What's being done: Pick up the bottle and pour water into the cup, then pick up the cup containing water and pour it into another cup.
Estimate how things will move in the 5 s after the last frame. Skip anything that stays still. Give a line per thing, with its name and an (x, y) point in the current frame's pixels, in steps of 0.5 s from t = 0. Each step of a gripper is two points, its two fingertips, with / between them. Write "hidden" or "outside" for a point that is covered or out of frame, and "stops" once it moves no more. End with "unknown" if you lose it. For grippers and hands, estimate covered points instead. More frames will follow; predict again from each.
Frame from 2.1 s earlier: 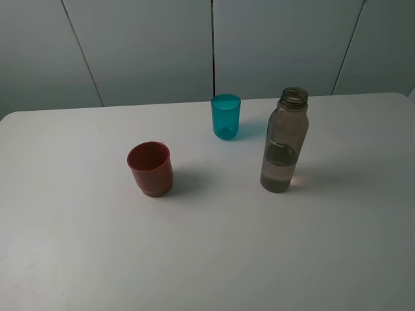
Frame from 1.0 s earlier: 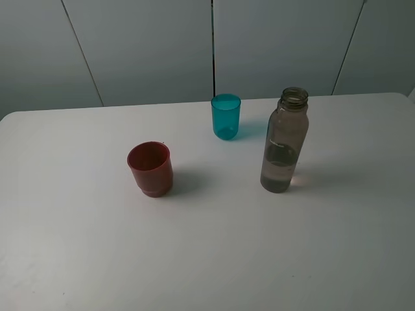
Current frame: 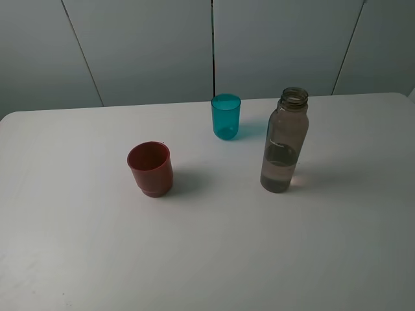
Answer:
black robot gripper: outside outside outside outside (385, 47)/(414, 43) (329, 97)/(384, 92) (305, 129)/(360, 120) (292, 147)/(343, 134) (281, 159)/(329, 142) (267, 147)/(312, 130) (254, 141)/(298, 125)

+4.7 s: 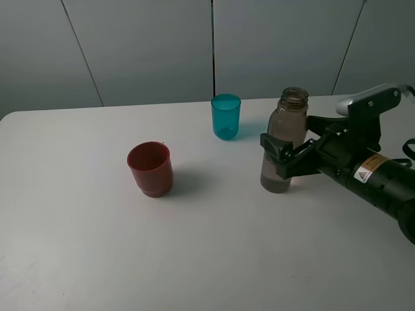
smoky transparent bottle: (285, 141) (285, 141) (285, 141) (285, 141) (277, 142) (274, 143) (283, 133) (276, 98) (268, 94) (276, 87) (278, 81)
black robot gripper: (261, 139)/(305, 122) (250, 143)/(294, 126) (247, 142)/(290, 127) (244, 146)/(286, 130) (246, 145)/(278, 132) (247, 144)/(276, 132) (255, 135)/(285, 122) (249, 104)/(278, 92) (244, 103)/(270, 85) (256, 99)/(273, 75) (260, 95)/(272, 66)

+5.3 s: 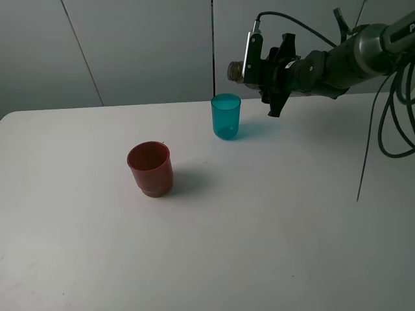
smoky transparent bottle: (278, 77) (279, 73) (279, 70) (280, 66) (280, 65) (281, 57) (283, 49) (283, 48) (282, 44) (279, 43) (276, 50)
black robot gripper: (261, 93)/(270, 61) (267, 91)/(268, 58) (270, 89)/(267, 56) (272, 88)/(265, 53) (272, 86)/(264, 52) (274, 80)/(264, 46) (277, 72)/(266, 39) (277, 71)/(266, 38) (276, 68)/(264, 35) (275, 67)/(260, 35) (273, 73)/(257, 42)

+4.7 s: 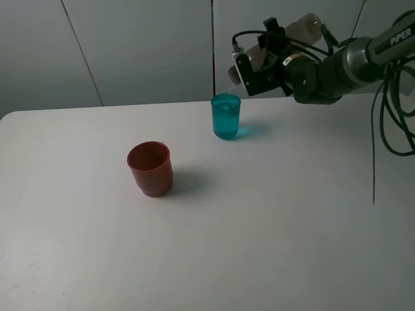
smoky transparent bottle: (277, 49) (277, 51) (284, 55) (292, 59) (300, 64) (300, 83) (296, 95) (296, 102) stops
black robot gripper: (272, 72)/(258, 40) (273, 73)/(257, 44) (272, 75)/(269, 50) (271, 77)/(280, 56) (270, 78)/(292, 63) (272, 97)/(293, 81) (269, 108)/(292, 92) (269, 94)/(301, 84) (280, 50)/(318, 45) (298, 35)/(338, 28) (302, 47)/(347, 36)

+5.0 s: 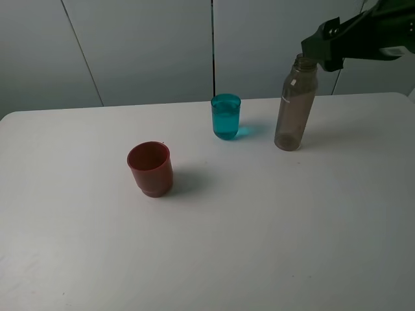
black robot gripper: (302, 47)/(347, 36) (240, 98)/(283, 74) (182, 147)/(223, 112) (173, 173)/(207, 129) (166, 178)/(198, 134) (176, 145)/(212, 116) (203, 125)/(239, 110) (209, 119)/(245, 109) (208, 124)/(244, 113) (203, 123)/(242, 115) (202, 119)/(243, 114)

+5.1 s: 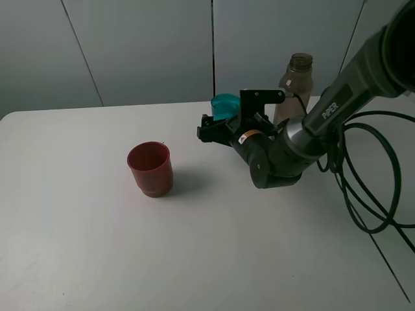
teal translucent cup: (226, 117) (226, 117) (225, 117) (225, 117) (224, 117) (224, 117) (225, 116) (221, 115) (207, 106) (188, 97) (175, 98)
black robot gripper: (203, 119)/(244, 114) (199, 116)/(242, 115) (197, 115)/(241, 115) (197, 115)/(241, 115) (196, 115)/(241, 116) (197, 114)/(241, 115) (201, 113)/(241, 114) (203, 114)/(236, 113) (190, 111)/(222, 102) (172, 109)/(202, 92) (160, 115)/(187, 92)

